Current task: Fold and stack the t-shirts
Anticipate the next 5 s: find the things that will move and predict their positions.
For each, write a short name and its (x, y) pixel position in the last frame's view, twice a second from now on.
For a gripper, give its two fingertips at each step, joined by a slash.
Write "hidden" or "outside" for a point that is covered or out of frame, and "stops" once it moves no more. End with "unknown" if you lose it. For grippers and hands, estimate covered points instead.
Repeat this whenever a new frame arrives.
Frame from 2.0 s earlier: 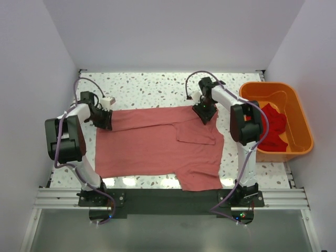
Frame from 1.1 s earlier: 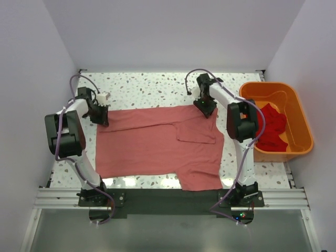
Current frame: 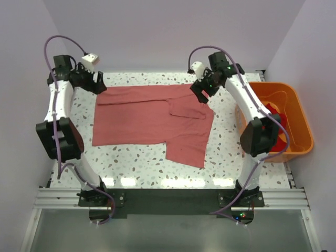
pink t-shirt: (155, 120) (155, 120) (155, 120) (155, 120) (155, 120) (154, 120) (154, 122) (153, 113) (152, 112) stops
robot's left gripper: (94, 83)/(106, 88) (105, 133)/(110, 139) (103, 134)/(108, 141) (98, 137)/(100, 143) (99, 145)/(99, 150) (99, 149)/(99, 149) (95, 146)/(95, 146) (94, 127)/(94, 127) (97, 116)/(97, 116) (96, 115)/(96, 115) (96, 112)/(96, 112)
robot's right gripper: (199, 101)/(208, 90) (205, 154)/(207, 147) (201, 150)/(202, 144) (203, 151)/(203, 150) (203, 150)/(203, 150) (203, 148)/(203, 148) (205, 147)/(205, 147) (203, 124)/(203, 124) (199, 110)/(199, 110) (198, 107)/(198, 107) (199, 104)/(199, 104)

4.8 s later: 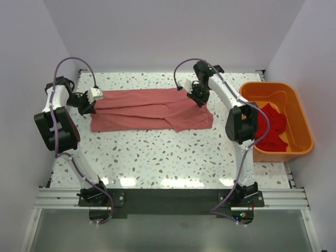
pink t-shirt: (152, 109) (152, 109) (152, 108) (152, 108) (152, 108) (152, 108) (152, 109) (153, 115) stops
robot's left gripper: (96, 112)/(96, 112) (96, 110)/(96, 110) (99, 110)/(99, 110) (99, 111)/(99, 111) (97, 108)/(99, 112) (92, 107)/(98, 111) (97, 121)/(101, 123) (94, 132)/(98, 134) (137, 110)/(140, 118) (174, 127)/(173, 134) (177, 131)/(175, 135)
robot's right gripper: (199, 106)/(199, 106) (198, 101)/(198, 101) (199, 101)/(199, 101) (198, 100)/(198, 100) (197, 98)/(198, 96) (206, 109)/(209, 107) (207, 122)/(208, 121) (210, 128)/(210, 128) (204, 116)/(209, 114) (204, 119)/(208, 118) (204, 119)/(208, 118)

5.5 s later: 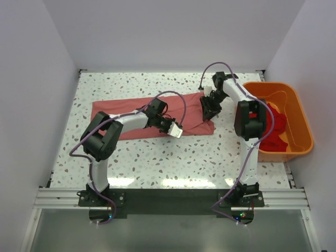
pink t-shirt: (154, 117) (154, 117) (154, 117) (154, 117) (154, 117) (154, 117) (154, 117) (154, 117) (154, 117) (150, 114) (150, 110)
robot's left gripper: (178, 130)/(177, 132) (178, 129)/(178, 129) (178, 128)/(178, 128) (178, 125)/(178, 125) (173, 110)/(173, 110) (170, 111)/(170, 111) (167, 118)/(167, 118) (166, 123)/(165, 126) (146, 113)/(147, 115) (121, 122)/(122, 122) (125, 122)/(125, 123)
robot's right gripper: (203, 120)/(207, 120) (205, 120)/(205, 120) (204, 117)/(204, 117) (203, 118)/(204, 118) (201, 109)/(201, 109) (199, 111)/(199, 111) (200, 121)/(200, 121) (200, 123)/(203, 122) (195, 117)/(196, 116) (195, 118)/(195, 117) (188, 92)/(195, 85)

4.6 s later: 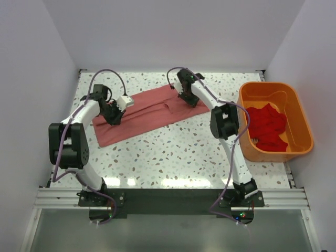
pink t-shirt: (149, 113) (151, 109) (159, 126) (162, 129) (162, 129) (159, 125) (158, 125) (158, 124) (157, 119) stops
robot's left gripper: (119, 123)/(120, 124) (126, 127)/(127, 128) (153, 150)/(153, 150) (166, 110)/(167, 111) (151, 99)/(151, 100) (139, 101)/(140, 101) (141, 105)/(141, 105) (142, 107)/(143, 107) (143, 101)/(144, 101) (129, 64)/(143, 75) (131, 134)/(131, 151)
robot's right gripper: (193, 107)/(194, 106) (187, 86)/(196, 77) (198, 87)/(210, 80) (202, 98)/(203, 97) (190, 102)/(190, 102) (172, 91)/(173, 91) (175, 81)/(176, 79) (174, 104)/(175, 103) (179, 99)/(181, 97) (172, 78)/(185, 66) (178, 155)/(179, 138)

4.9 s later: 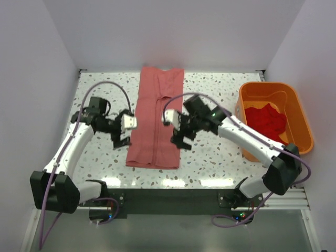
pink t-shirt: (157, 119) (157, 119) (157, 119) (158, 119) (158, 119) (160, 114) (160, 108) (160, 105) stops
robot's left gripper: (131, 126)/(132, 144) (131, 162)/(128, 175) (131, 160)/(128, 171) (131, 163)/(130, 165) (131, 162)/(131, 162) (133, 149)/(133, 149) (139, 118)/(139, 118) (141, 104)/(141, 104) (141, 102)/(141, 103) (127, 98)/(129, 107) (135, 125)/(135, 134)
robot's right gripper: (177, 148)/(179, 130) (179, 171)/(177, 159) (174, 172)/(172, 163) (169, 166)/(169, 166) (170, 165)/(170, 165) (174, 151)/(174, 151) (175, 122)/(175, 122) (174, 108)/(174, 108) (176, 108)/(176, 105) (180, 111)/(180, 103) (178, 139)/(177, 133)

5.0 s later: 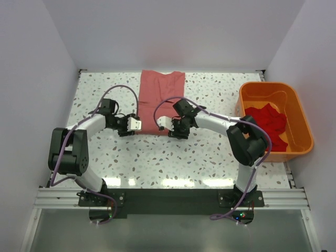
pink t-shirt: (160, 104) (160, 104) (161, 100) (162, 121) (163, 143) (164, 140) (164, 134) (164, 138) (160, 155) stops
robot's left gripper: (136, 125)/(135, 134) (138, 131)/(137, 135) (137, 121)/(137, 121) (137, 126)/(137, 126) (135, 139)/(135, 139) (140, 123)/(140, 123) (142, 117)/(142, 117) (144, 124)/(144, 124) (144, 123)/(143, 130) (166, 130)/(165, 137) (166, 139)/(166, 139)
robot's right gripper: (178, 139)/(177, 132) (177, 134)/(177, 134) (177, 124)/(177, 124) (183, 128)/(183, 128) (189, 141)/(189, 141) (188, 127)/(188, 127) (185, 119)/(185, 119) (186, 126)/(186, 126) (185, 137)/(186, 134) (172, 129)/(172, 129) (168, 134)/(169, 134)

